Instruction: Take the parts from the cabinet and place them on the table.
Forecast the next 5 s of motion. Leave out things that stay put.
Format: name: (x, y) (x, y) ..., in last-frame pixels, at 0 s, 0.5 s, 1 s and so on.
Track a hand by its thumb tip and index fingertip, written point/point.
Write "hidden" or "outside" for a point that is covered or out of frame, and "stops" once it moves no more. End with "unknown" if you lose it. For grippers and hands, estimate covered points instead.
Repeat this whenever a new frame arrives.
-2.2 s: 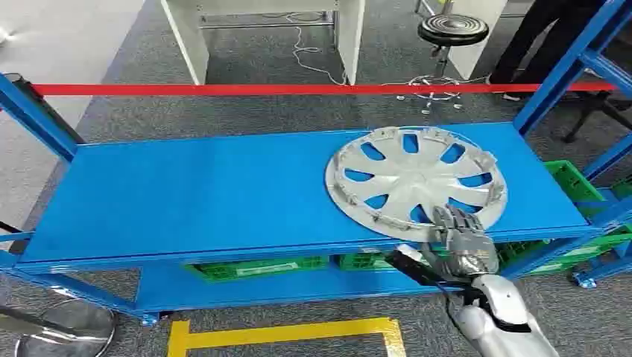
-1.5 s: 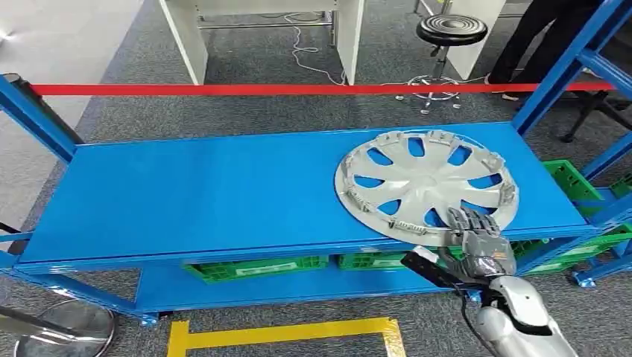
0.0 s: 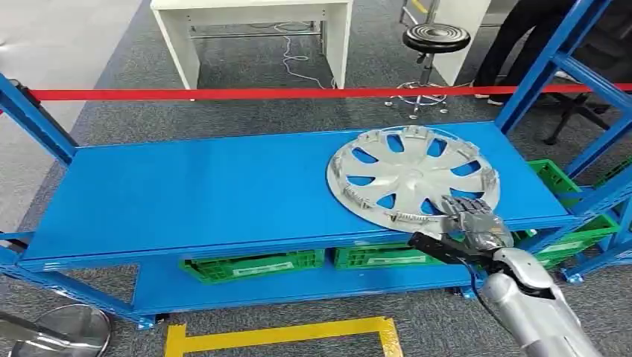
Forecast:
gray wheel hubcap: (413, 179) (411, 183) (412, 178) (427, 188) (445, 202) (465, 217) (489, 226) (489, 247) (471, 269) (473, 281) (476, 285)
right robot hand: (442, 223)/(441, 197) (437, 227)/(432, 210) (436, 218)/(430, 202) (457, 220)/(449, 200) (483, 226)/(473, 202) (512, 229)/(502, 200) (543, 198)/(542, 195) (526, 193)/(536, 210) (513, 214)/(527, 225) (521, 227)/(536, 234) (525, 233)/(542, 239)

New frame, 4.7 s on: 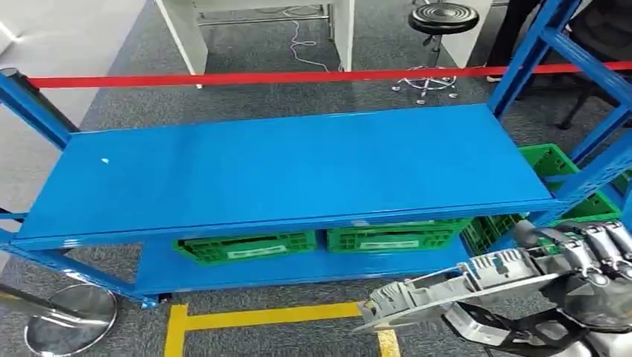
gray wheel hubcap: (479, 285) (474, 285) (466, 279) (463, 272) (465, 266) (461, 263) (456, 259) (423, 252) (399, 243) (383, 247) (389, 257)
right robot hand: (523, 231)/(538, 238) (525, 235)/(544, 241) (513, 227)/(530, 231) (514, 217)/(533, 220) (509, 211)/(526, 213) (505, 209)/(522, 210) (498, 207)/(515, 205) (463, 191)/(477, 190) (433, 176)/(450, 174) (410, 176)/(425, 173) (414, 189)/(431, 186)

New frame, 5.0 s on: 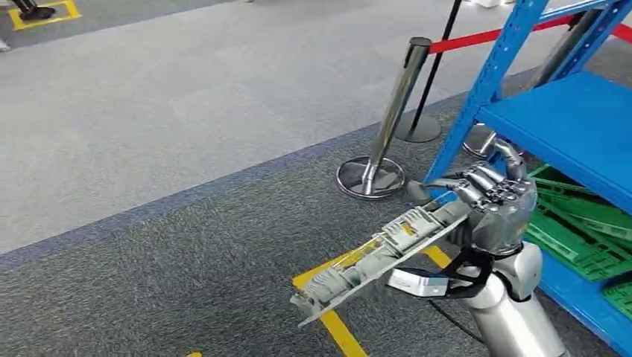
gray wheel hubcap: (389, 257) (381, 270) (391, 273) (395, 271) (399, 268) (399, 266) (399, 264) (403, 258) (389, 262) (384, 255) (383, 252)
white mirror cover: hidden hidden hidden hidden hidden hidden hidden hidden (3, 85) (88, 74) (145, 66)
right robot hand: (414, 189)/(431, 186) (404, 201)/(421, 198) (423, 209)/(436, 204) (425, 205)/(439, 200) (427, 201)/(441, 195) (426, 198)/(441, 192) (425, 194)/(441, 189) (418, 188)/(434, 184) (411, 188)/(426, 182) (403, 182)/(420, 176) (402, 178)/(418, 172)

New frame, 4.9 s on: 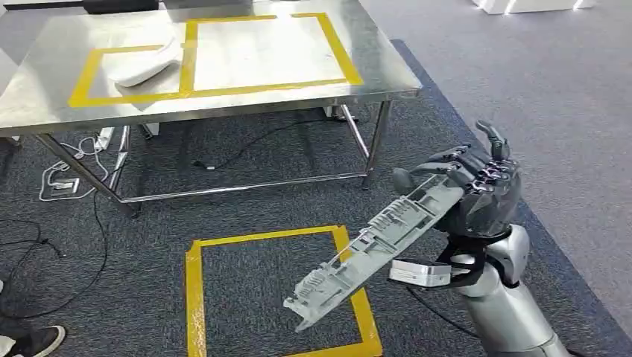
gray wheel hubcap: (379, 251) (397, 258) (393, 261) (399, 262) (399, 261) (396, 258) (391, 255) (384, 252) (367, 250) (378, 249) (369, 189)
white mirror cover: (147, 66) (135, 68) (142, 72) (144, 74) (153, 79) (165, 85) (172, 93) (170, 108) (174, 119) (167, 138) (170, 153)
black carrying case: (118, 4) (114, 5) (120, 6) (124, 6) (132, 6) (143, 7) (150, 10) (147, 19) (149, 23) (143, 34) (148, 37)
right robot hand: (401, 178)/(417, 172) (406, 181)/(422, 176) (409, 189)/(426, 182) (407, 191)/(423, 185) (407, 191)/(423, 184) (406, 190)/(423, 183) (405, 187)/(422, 180) (390, 184)/(404, 176) (383, 184)/(396, 176) (389, 178)/(399, 168) (391, 120)/(402, 106)
human hand on the left: outside outside outside outside outside outside outside outside (125, 7)/(117, 12) (116, 14)/(109, 21) (116, 15)/(109, 23)

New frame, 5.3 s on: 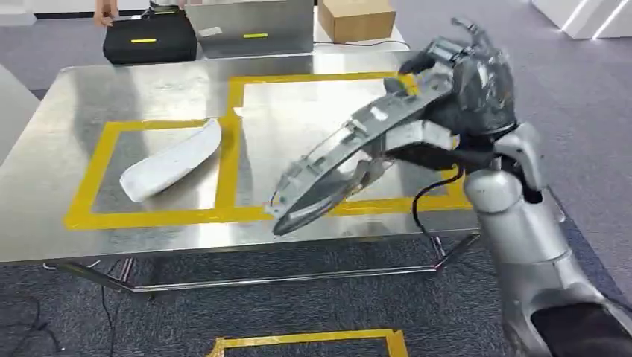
gray wheel hubcap: (363, 153) (367, 116) (311, 114) (335, 116) (340, 123) (346, 130) (356, 143) (380, 178) (347, 183) (314, 189) (313, 194)
white mirror cover: (172, 163) (172, 182) (166, 192) (167, 201) stops
black carrying case: (150, 38) (130, 38) (138, 76) (140, 94) (139, 91) stops
black handheld controller: hidden hidden (155, 26) (163, 48) (163, 44) (164, 41) (164, 37) (162, 35) (155, 26) (148, 16) (151, 12)
right robot hand: (392, 86)/(404, 69) (367, 22)/(380, 5) (360, 68)/(358, 40) (391, 79)/(394, 56) (400, 88)/(404, 66) (408, 97)/(413, 75) (422, 120)/(427, 99) (456, 204)/(460, 178) (416, 214)/(418, 189) (375, 223)/(377, 200) (374, 230)/(375, 204)
human hand on the left: (116, 16)/(109, 25) (65, 4)/(58, 10) (131, 18)/(127, 27) (150, 49)/(144, 57) (150, 45)/(148, 53) (151, 40)/(152, 49) (149, 36)/(152, 46) (136, 34)/(138, 42) (130, 24)/(132, 34) (123, 15)/(126, 26) (126, 7)/(125, 18)
human hand on the right: (178, 4)/(183, 9) (162, 2)/(168, 7) (167, 13)/(171, 22) (177, 46)/(181, 54) (177, 42)/(180, 51) (177, 37)/(180, 47) (179, 32)/(181, 43) (188, 26)/(190, 35) (180, 18)/(182, 29) (172, 10)/(175, 24) (176, 8)/(179, 19)

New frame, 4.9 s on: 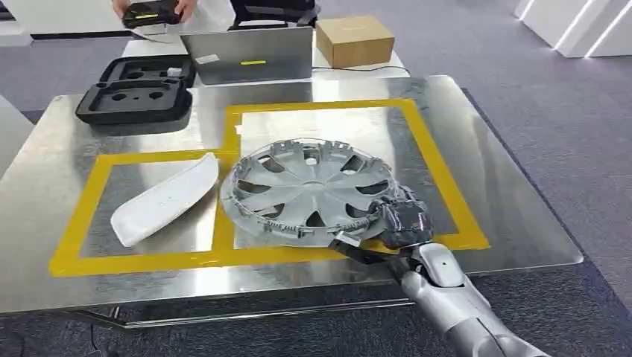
gray wheel hubcap: (311, 192) (323, 200) (321, 181) (322, 176) (324, 170) (313, 171) (299, 173) (285, 176) stops
black handheld controller: (152, 14) (148, 7) (137, 2) (139, 2) (141, 1) (142, 1) (144, 1) (145, 1) (146, 1) (149, 1) (152, 1)
right robot hand: (371, 227)/(373, 203) (385, 244)/(382, 206) (381, 231)/(398, 182) (384, 226)/(396, 177) (387, 222)/(394, 171) (381, 209)/(389, 162) (372, 195)/(383, 152) (364, 180)/(377, 143) (393, 179)/(416, 143) (466, 208)/(504, 173) (542, 251)/(591, 214)
human hand on the right: (177, 9)/(181, 21) (175, 2)/(170, 12) (161, 0)/(154, 5) (161, 0)/(155, 6) (160, 1)/(156, 8) (161, 1)/(156, 7) (162, 0)/(156, 6) (163, 0)/(156, 4) (164, 0)/(158, 4) (169, 0)/(163, 4) (175, 0)/(168, 4)

